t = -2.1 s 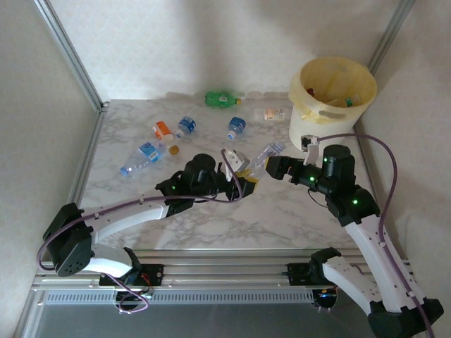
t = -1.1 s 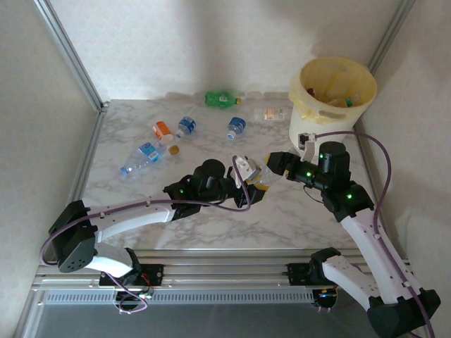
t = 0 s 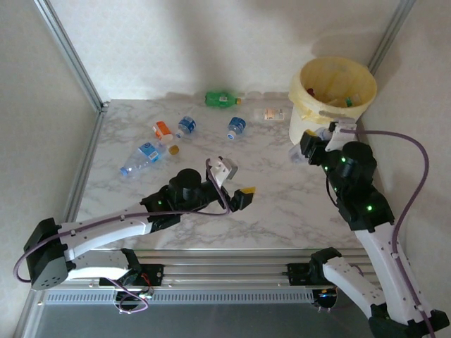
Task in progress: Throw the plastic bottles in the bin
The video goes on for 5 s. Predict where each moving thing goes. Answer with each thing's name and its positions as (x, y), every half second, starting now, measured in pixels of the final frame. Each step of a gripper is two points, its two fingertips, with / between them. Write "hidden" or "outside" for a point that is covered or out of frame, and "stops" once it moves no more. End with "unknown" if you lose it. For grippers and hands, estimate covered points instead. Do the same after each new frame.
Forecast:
clear unlabeled bottle: (309, 146) (339, 104) hidden hidden hidden (323, 99) stops
robot's left gripper: (236, 166)/(254, 188) (228, 168)/(248, 187) (224, 167)/(244, 185) (220, 167)/(241, 181) (216, 162)/(238, 172) (219, 150)/(238, 155) (219, 145)/(234, 146) (223, 141)/(237, 141) (227, 139)/(238, 138) (230, 136)/(237, 136) (230, 138)/(234, 138)
robot's right gripper: (308, 131)/(324, 132) (338, 91)/(360, 92) (352, 33)/(379, 37) (321, 87)/(350, 92) (313, 94)/(342, 99) (298, 125)/(323, 127) (293, 157)/(316, 156) (293, 164)/(315, 164) (293, 166)/(316, 166) (294, 168)/(317, 169) (293, 170)/(315, 171)

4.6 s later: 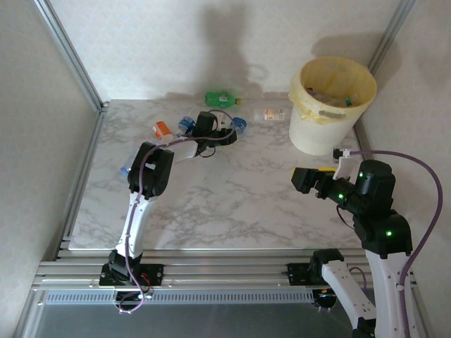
blue-label bottle with white cap: (239, 123) (235, 129) (239, 138) (250, 150) (264, 163) (273, 171) (275, 172) (279, 172) (296, 159) (309, 136) (321, 110)
robot's left gripper: (231, 136)/(236, 136) (229, 139)/(233, 139) (220, 149)/(224, 149) (235, 165)/(238, 168) (247, 179)/(250, 183) (255, 186)/(258, 191) (256, 187)/(258, 192) (247, 175)/(261, 195) (238, 169)/(254, 189) (229, 169)/(248, 187) (220, 170)/(239, 184)
robot's right gripper: (294, 169)/(317, 169) (293, 170)/(315, 171) (289, 168)/(311, 170) (282, 161)/(299, 166) (276, 158)/(291, 164) (275, 158)/(288, 164) (276, 158)/(284, 163) (279, 159)/(287, 163) (291, 150)/(304, 153) (335, 111)/(354, 114) (350, 71)/(371, 75)

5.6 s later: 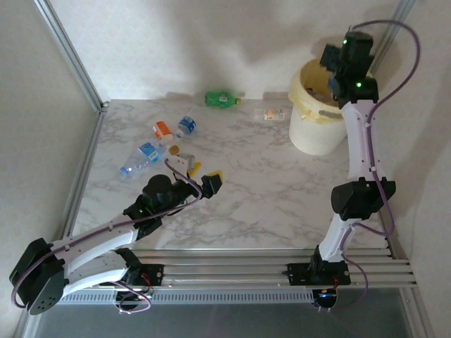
blue-label bottle with white cap: (336, 80) hidden hidden (330, 92) stops
large water bottle with blue cap: (144, 156) (144, 156) (144, 156) (144, 156) (144, 156) (144, 156) (144, 154) (147, 155) (160, 169) (162, 172) (165, 172)
robot's left gripper: (200, 163)/(220, 171) (187, 165)/(207, 165) (176, 166)/(196, 161) (154, 171)/(172, 158) (132, 159)/(153, 145) (127, 155)/(151, 151) (126, 149)/(149, 146) (133, 152)/(149, 148) (148, 173)/(166, 167) (140, 177)/(163, 168) (148, 175)/(164, 168)
robot's right gripper: (334, 50)/(360, 57) (330, 70)/(359, 78) (320, 87)/(348, 95) (303, 102)/(330, 108) (284, 135)/(309, 137) (283, 145)/(308, 147) (282, 147)/(306, 149) stops

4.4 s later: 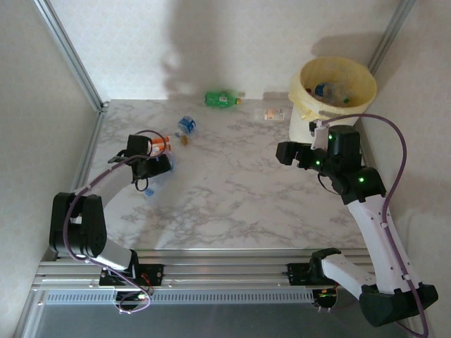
large water bottle with blue cap: (161, 173) (164, 172) (166, 173) (175, 173) (209, 162) (242, 153) (256, 154) (267, 155) (291, 147) (319, 135) (328, 123)
robot's left gripper: (142, 174)/(164, 165) (145, 176)/(163, 168) (155, 174)/(165, 169) (159, 175)/(166, 172) (188, 156)/(194, 156) (231, 153)/(236, 155) (247, 158)/(251, 161) (249, 158)/(261, 166) (217, 143)/(236, 150) (207, 143)/(228, 149) (206, 145)/(227, 151)
robot's right gripper: (279, 148)/(303, 149) (279, 148)/(303, 150) (279, 148)/(303, 150) (280, 148)/(304, 151) (268, 155)/(287, 156) (256, 164)/(270, 160) (257, 162)/(268, 158) (263, 160)/(269, 158) (292, 149)/(300, 148) (317, 140)/(325, 140) (323, 134)/(332, 134)

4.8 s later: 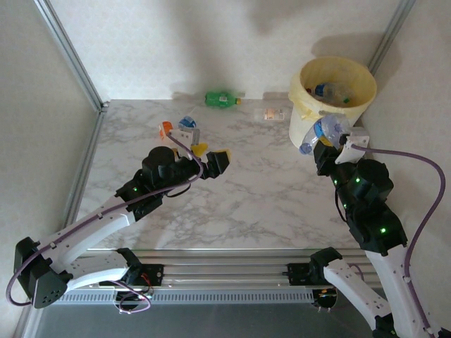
large water bottle with blue cap: (325, 132) (334, 108) (342, 84) (330, 81) (324, 81) stops
orange-label bottle: (168, 136) (168, 136) (168, 136) (168, 136) (168, 136) (168, 136) (168, 136) (168, 136) (168, 136) (197, 143) (226, 150)
robot's left gripper: (207, 145)/(228, 151) (206, 145)/(226, 150) (207, 147)/(228, 152) (208, 147)/(229, 151) (203, 147)/(224, 149) (183, 146)/(206, 142) (157, 148)/(178, 141) (156, 150)/(175, 144) (162, 152)/(177, 147) (166, 154)/(174, 151) (162, 146)/(170, 144)
robot's right gripper: (321, 137)/(330, 137) (329, 122)/(338, 121) (337, 90)/(347, 90) (328, 62)/(353, 66) (325, 86)/(357, 93) (303, 137)/(328, 142) (297, 157)/(320, 161) (297, 162)/(320, 166) (297, 163)/(320, 167) (297, 163)/(320, 167) (290, 162)/(311, 166)

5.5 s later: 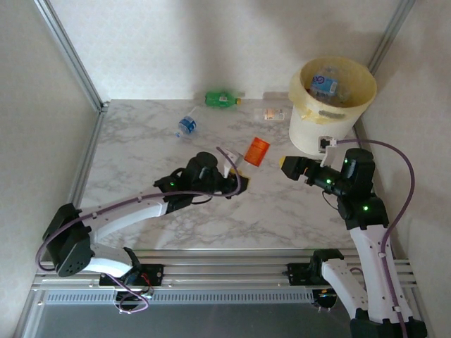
large water bottle with blue cap: (323, 84) (323, 84) (323, 84) (323, 84) (323, 84) (323, 84) (321, 84) (318, 86) stops
orange-label bottle: (254, 157) (275, 164) (284, 170) (304, 162) (338, 133) (355, 101) (353, 91) (346, 98) (340, 104) stops
robot's left gripper: (241, 174)/(248, 178) (262, 180)/(268, 186) (269, 185)/(274, 192) (234, 162)/(253, 177) (205, 156)/(226, 164) (200, 158)/(222, 166) (197, 157)/(219, 165) (196, 157)/(218, 164) (193, 157)/(215, 161) (175, 150)/(199, 147) (174, 139)/(197, 135)
robot's right gripper: (281, 159)/(297, 162) (275, 160)/(289, 164) (276, 161)/(283, 163) (295, 156)/(307, 159) (336, 124)/(354, 127) (346, 85)/(365, 88) (349, 75)/(369, 78) (339, 50)/(363, 57) (338, 69)/(368, 78) (316, 112)/(343, 117) (296, 150)/(318, 148)

